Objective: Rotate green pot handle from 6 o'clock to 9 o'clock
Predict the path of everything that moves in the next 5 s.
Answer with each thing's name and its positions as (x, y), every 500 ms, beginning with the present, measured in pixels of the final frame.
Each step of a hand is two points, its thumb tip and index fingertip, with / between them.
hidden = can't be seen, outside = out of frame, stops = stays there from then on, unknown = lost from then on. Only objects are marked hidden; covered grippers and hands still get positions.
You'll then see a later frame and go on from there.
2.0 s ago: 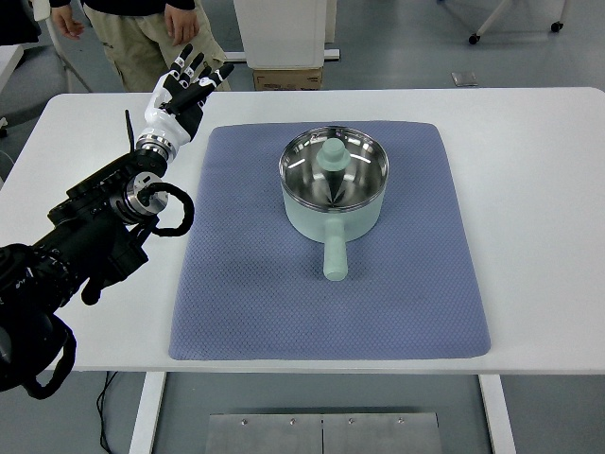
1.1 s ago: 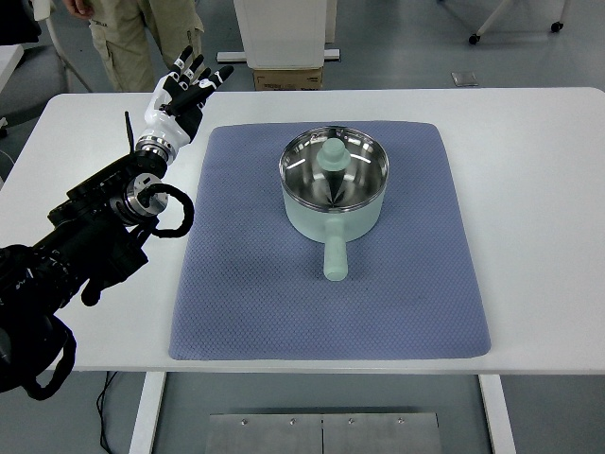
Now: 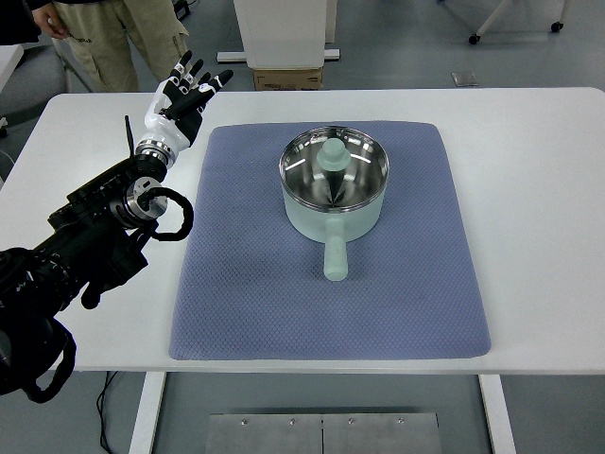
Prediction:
black and white robot hand: (232, 72)/(190, 52) (239, 74)/(197, 50) (256, 70)/(218, 30) (268, 55)/(244, 4) (277, 43)/(272, 2) (303, 50)/(327, 0) (351, 111)/(421, 10) (370, 142)/(473, 40) (373, 172)/(488, 89) (352, 209)/(468, 169) (353, 240)/(470, 227)

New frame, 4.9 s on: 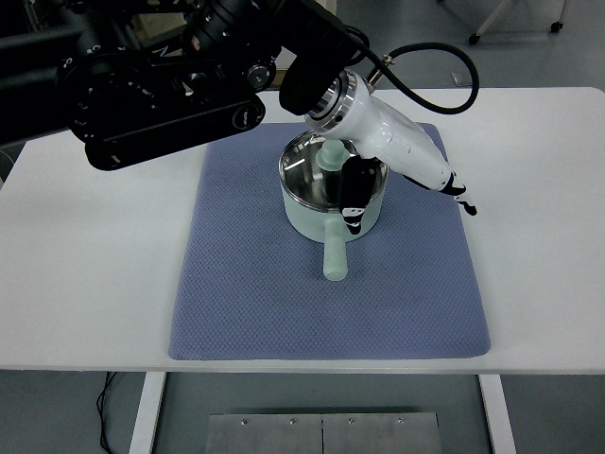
green pot with glass lid: (334, 192) (334, 192) (334, 192) (334, 192) (333, 192) (331, 192) (327, 192) (323, 191) (317, 189) stops
black and white robot hand: (355, 233)/(475, 213) (342, 252)/(454, 248) (324, 263)/(430, 267) (307, 275)/(406, 286) (283, 280)/(377, 296) (253, 280)/(344, 299) (222, 277)/(311, 297) (191, 274)/(279, 295) (156, 259)/(243, 280) (150, 237)/(236, 255) (144, 224)/(229, 240)

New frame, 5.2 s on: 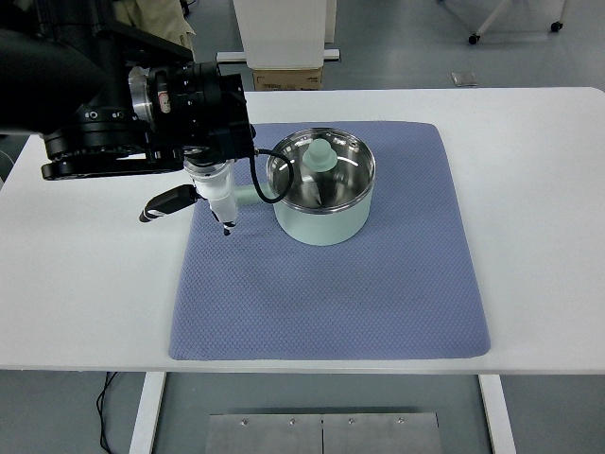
black and white robot hand: (142, 219)/(227, 235) (132, 207)/(216, 221) (132, 191)/(211, 205) (128, 183)/(209, 198) (126, 170)/(210, 188) (144, 148)/(234, 164) (242, 119)/(340, 111) (254, 41)/(326, 0) outside outside outside

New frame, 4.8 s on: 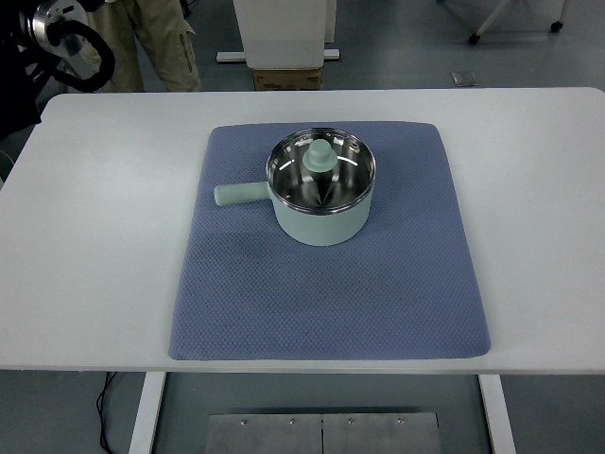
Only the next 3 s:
black and white robot hand: outside outside (233, 24)/(191, 4) (237, 35)/(195, 15) (242, 53)/(202, 34) (245, 69)/(205, 49) (243, 79)/(204, 59)

